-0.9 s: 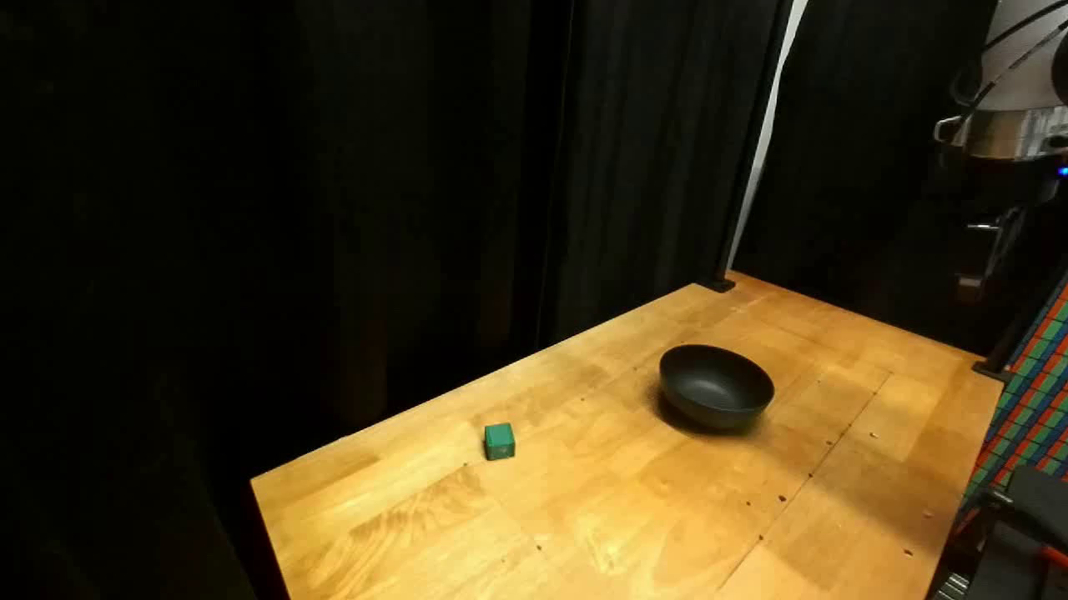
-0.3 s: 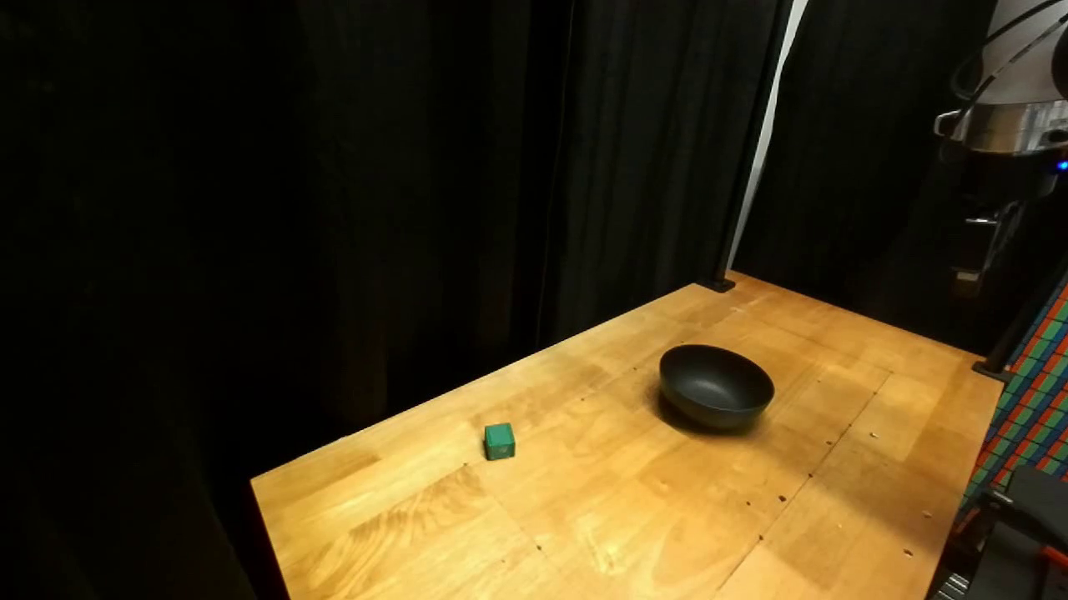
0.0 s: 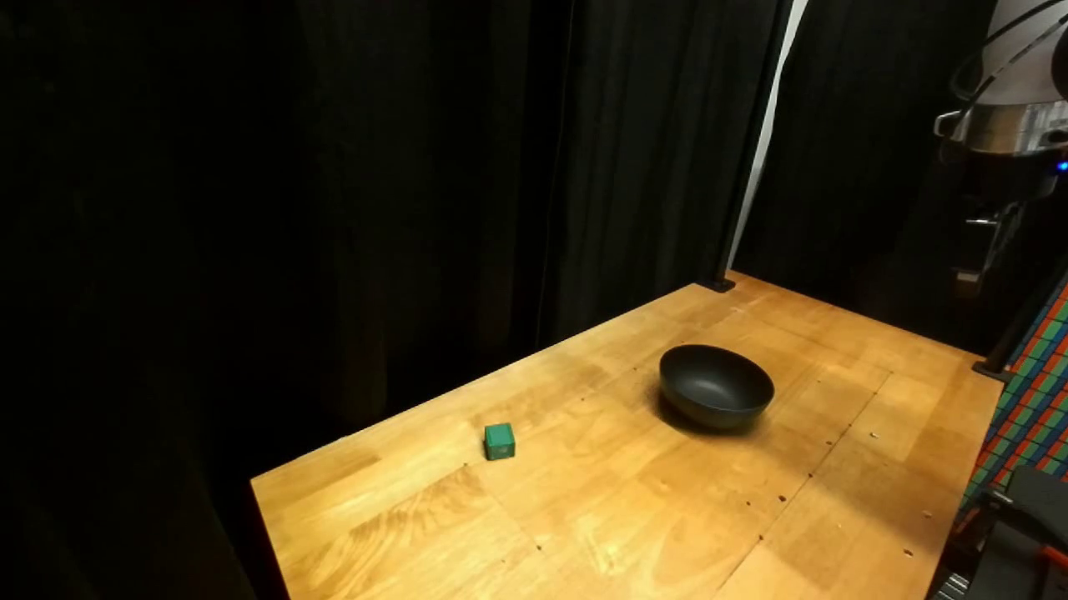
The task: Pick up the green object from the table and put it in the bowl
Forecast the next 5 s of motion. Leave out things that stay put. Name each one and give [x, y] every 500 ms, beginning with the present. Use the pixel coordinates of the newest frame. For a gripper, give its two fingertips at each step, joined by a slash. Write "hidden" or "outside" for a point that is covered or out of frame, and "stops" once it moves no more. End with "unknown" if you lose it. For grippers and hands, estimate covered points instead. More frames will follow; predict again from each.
green cube: [499, 442] [499, 442] [499, 442] [499, 442] [499, 442] [499, 442] [499, 442] [499, 442] [499, 442] [502, 439] [521, 424]
gripper: [989, 265]/[968, 294] [948, 334]/[932, 364] [830, 412]/[803, 446] [734, 484]/[699, 527] [720, 493]/[682, 537] [635, 477]/[593, 519] [534, 487]/[481, 531] [516, 419]/[464, 457] [527, 417]/[477, 450] [513, 428]/[488, 442] [530, 411]/[505, 424]

